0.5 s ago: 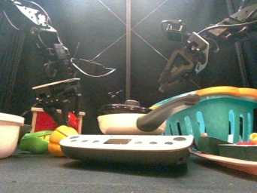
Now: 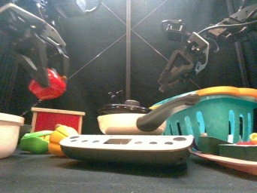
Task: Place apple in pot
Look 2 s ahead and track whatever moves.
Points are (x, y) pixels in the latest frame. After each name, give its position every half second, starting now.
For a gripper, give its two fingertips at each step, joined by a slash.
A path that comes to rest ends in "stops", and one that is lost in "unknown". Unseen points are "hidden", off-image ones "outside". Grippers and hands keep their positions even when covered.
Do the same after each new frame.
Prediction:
red toy apple: (47, 84) (0, 100) hidden hidden hidden
left gripper: (46, 87)/(63, 86) (0, 106)/(14, 110) (0, 108)/(14, 114) (8, 97)/(23, 108) (21, 77)/(40, 94)

